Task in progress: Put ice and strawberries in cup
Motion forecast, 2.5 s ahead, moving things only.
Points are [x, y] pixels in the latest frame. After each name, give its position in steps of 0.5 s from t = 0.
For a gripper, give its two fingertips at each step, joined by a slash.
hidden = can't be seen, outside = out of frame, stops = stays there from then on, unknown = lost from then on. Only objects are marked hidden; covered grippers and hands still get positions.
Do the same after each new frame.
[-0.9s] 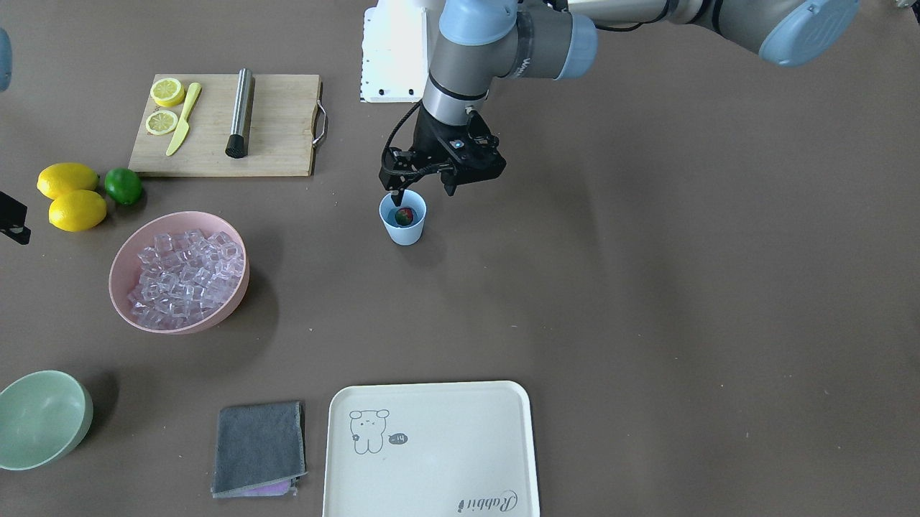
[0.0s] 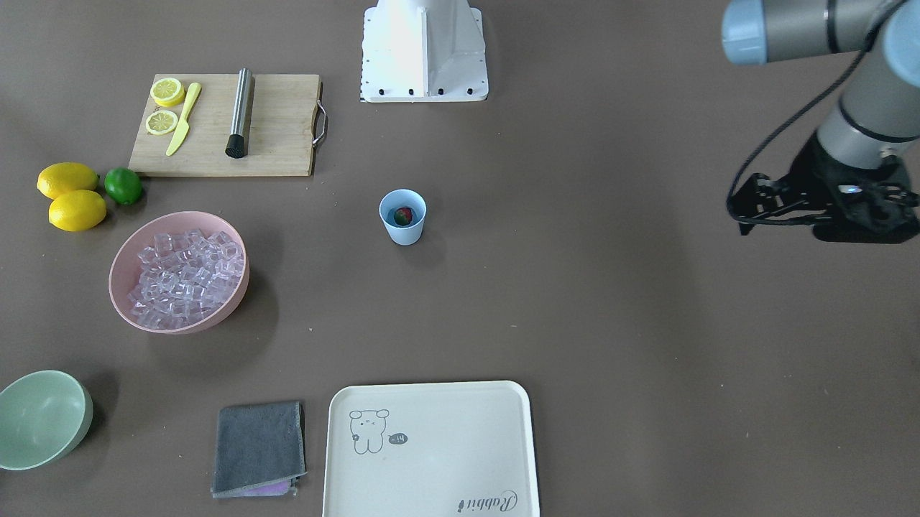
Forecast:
robot's left gripper: [811, 233]/[742, 231] outside/[899, 198] outside stops

